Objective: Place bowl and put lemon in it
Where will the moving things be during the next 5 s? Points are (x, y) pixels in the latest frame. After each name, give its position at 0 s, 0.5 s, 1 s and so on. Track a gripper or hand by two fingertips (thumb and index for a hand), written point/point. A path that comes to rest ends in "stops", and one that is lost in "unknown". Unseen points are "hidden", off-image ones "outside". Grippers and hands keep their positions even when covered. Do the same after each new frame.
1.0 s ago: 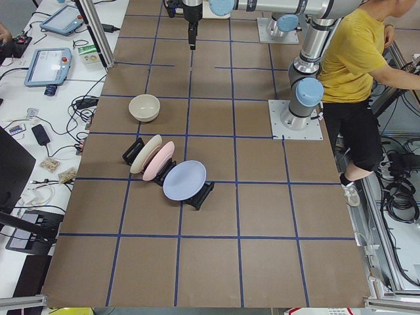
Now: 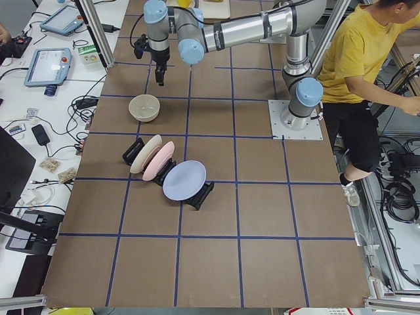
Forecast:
cream bowl: (144, 108) (144, 108) (144, 108) (147, 103) (157, 86) (167, 69) (176, 56) (184, 56) (187, 59) stops
yellow lemon: (184, 3) (184, 3) (184, 3) (184, 3) (184, 3) (184, 3) (184, 3) hidden hidden (188, 5) (188, 20)
right gripper: (161, 86)/(161, 82) (155, 100)/(155, 95) (149, 113)/(149, 109) (148, 119)/(148, 114) (158, 100)/(158, 96) (168, 82)/(168, 78) (177, 67)/(177, 65) (184, 67)/(184, 64) (185, 68)/(185, 65) (184, 67)/(184, 64) (184, 65)/(184, 61)
left gripper: outside outside outside outside outside outside (182, 7)/(182, 1) outside outside (185, 9)/(186, 3) (185, 24)/(186, 18)
person's right hand: outside outside outside (417, 101)/(419, 105) (416, 99)/(419, 103) (414, 98)/(418, 102) (414, 95)/(417, 100) (415, 90)/(418, 97) (417, 86)/(419, 94) outside outside

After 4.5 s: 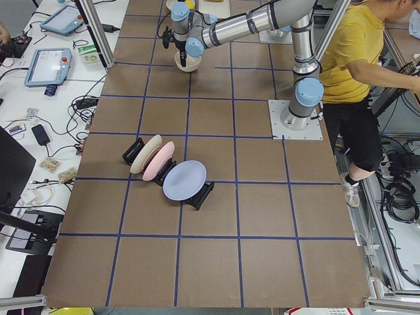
yellow lemon: (188, 5) (188, 21) (188, 37) (188, 54) (189, 57) (190, 60) stops
right gripper: (184, 67)/(184, 64) (184, 65)/(184, 61) (184, 62)/(184, 59) (184, 60)/(184, 56) (187, 57)/(187, 54) (191, 54)/(191, 52) (192, 54)/(192, 51) (192, 53)/(192, 51) (192, 52)/(192, 50) stops
left gripper: (185, 9)/(186, 3) (185, 25)/(186, 19) (185, 41)/(186, 34) (186, 58)/(186, 50) (186, 61)/(186, 54) (186, 63)/(186, 56) (185, 59)/(186, 52) (185, 55)/(186, 49) outside outside outside

